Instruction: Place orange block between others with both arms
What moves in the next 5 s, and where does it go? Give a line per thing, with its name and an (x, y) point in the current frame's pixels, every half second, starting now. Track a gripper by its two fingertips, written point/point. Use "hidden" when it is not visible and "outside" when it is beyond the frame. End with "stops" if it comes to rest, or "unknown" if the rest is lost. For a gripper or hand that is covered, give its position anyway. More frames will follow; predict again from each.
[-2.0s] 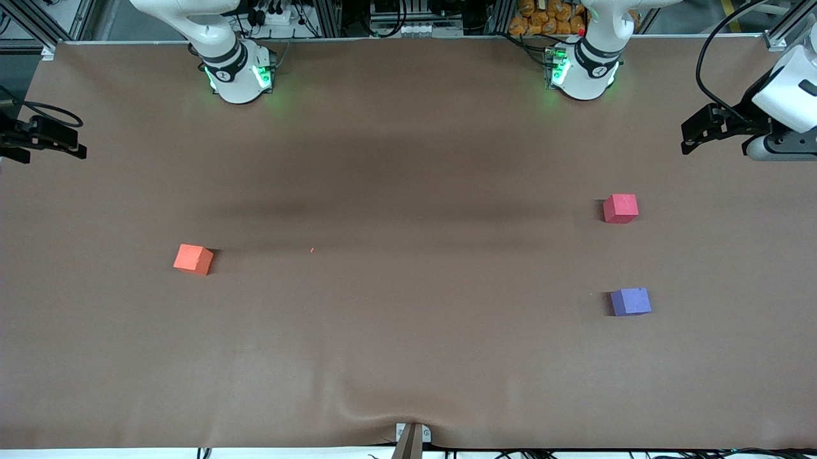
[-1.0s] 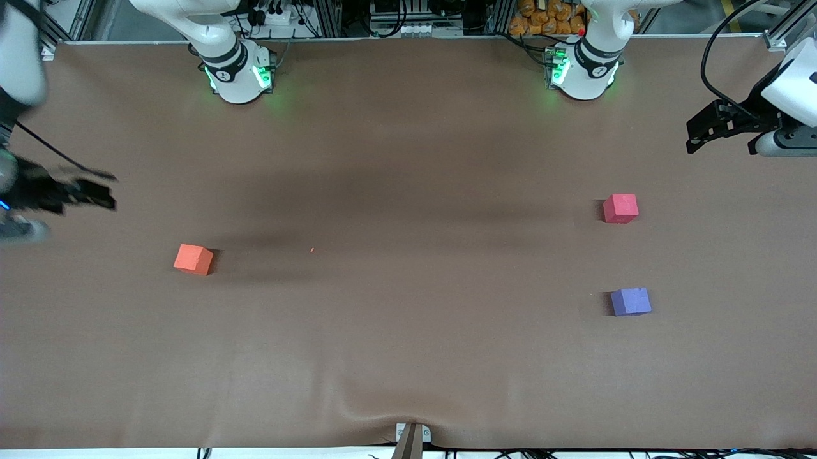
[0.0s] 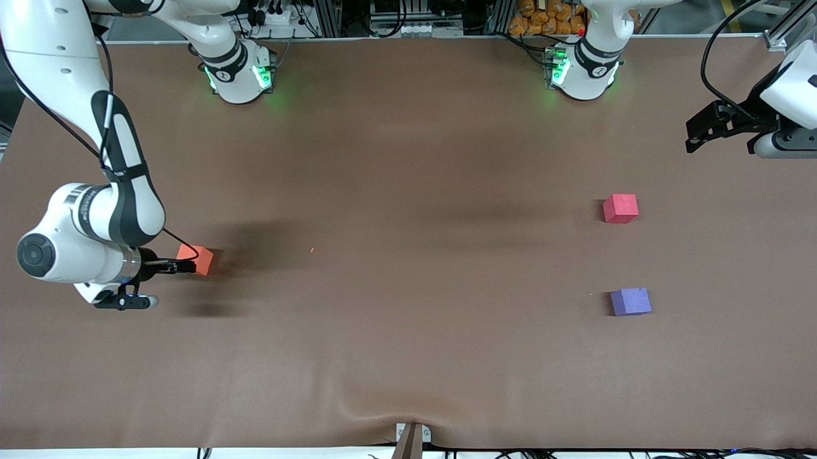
orange block: (194, 260) (194, 260) (194, 260) (211, 271) (277, 269) (366, 242) (400, 233) (404, 232) (409, 231) stops
robot's left gripper: (690, 148)/(746, 149) (690, 148)/(747, 148) (690, 147)/(746, 147) (690, 147)/(746, 147) (689, 146)/(745, 146) (688, 143)/(744, 144) (687, 143)/(744, 144) (688, 143)/(744, 144) (688, 143)/(744, 144) (688, 143)/(744, 144) (641, 153)/(694, 160)
robot's right gripper: (160, 267)/(193, 268) (169, 264)/(201, 265) (182, 259)/(205, 261) (189, 276)/(207, 276) (266, 272)/(285, 272) (359, 234)/(378, 232) (397, 228)/(415, 228) (393, 229)/(424, 230) (362, 240)/(395, 242) (213, 209)/(256, 212) (84, 190)/(133, 186)

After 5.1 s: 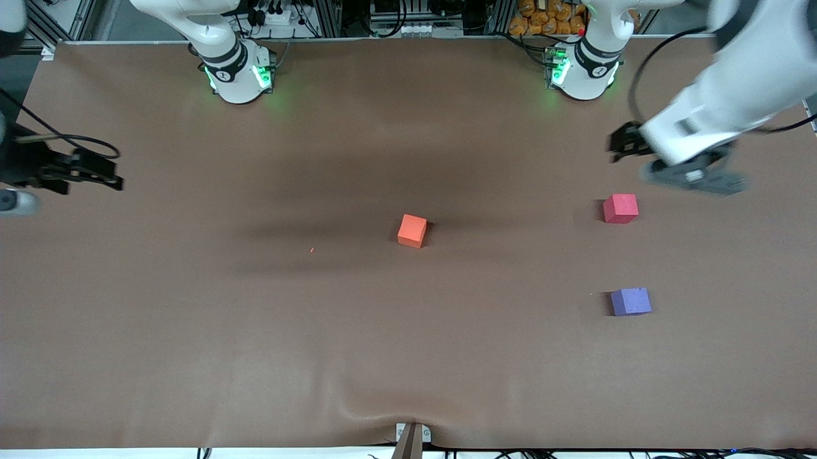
orange block: (412, 231) (412, 231) (412, 231) (412, 231) (412, 231) (412, 231) (420, 235) (472, 255) (571, 256) (618, 257) (623, 259)
robot's left gripper: (617, 158)/(668, 167) (487, 180)/(527, 195) (424, 187)/(459, 198) (402, 209)/(436, 218) (394, 217)/(426, 224) (394, 223)/(426, 230) (399, 227)/(418, 231) (462, 251)/(484, 251) (580, 250)/(602, 248) (626, 254)/(646, 254) (616, 257)/(636, 257)
robot's right gripper: (69, 189)/(118, 185) (22, 180)/(72, 176) (28, 172)/(78, 167) (27, 159)/(81, 154) (27, 157)/(81, 152) (27, 157)/(81, 152) (35, 155)/(86, 150) stops

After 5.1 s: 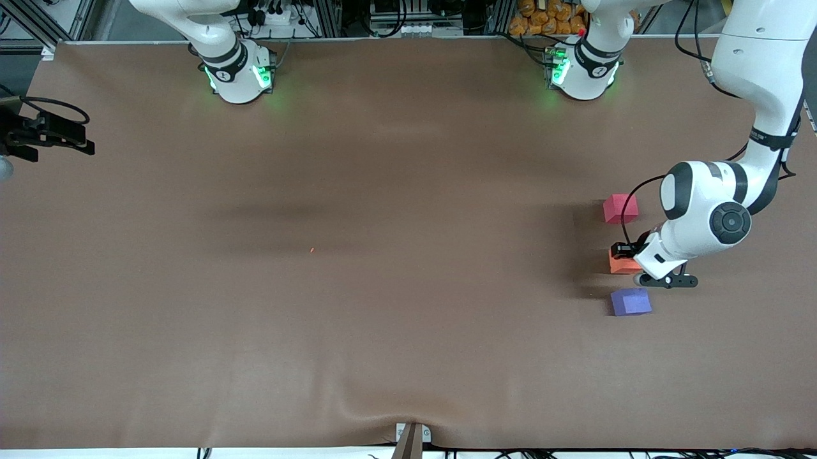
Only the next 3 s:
robot's left gripper: (616, 257)/(635, 257) (613, 257)/(632, 258) (615, 262)/(649, 262) (658, 265)/(700, 265) (703, 220)/(757, 219) (694, 178)/(752, 176) (695, 161)/(750, 159)

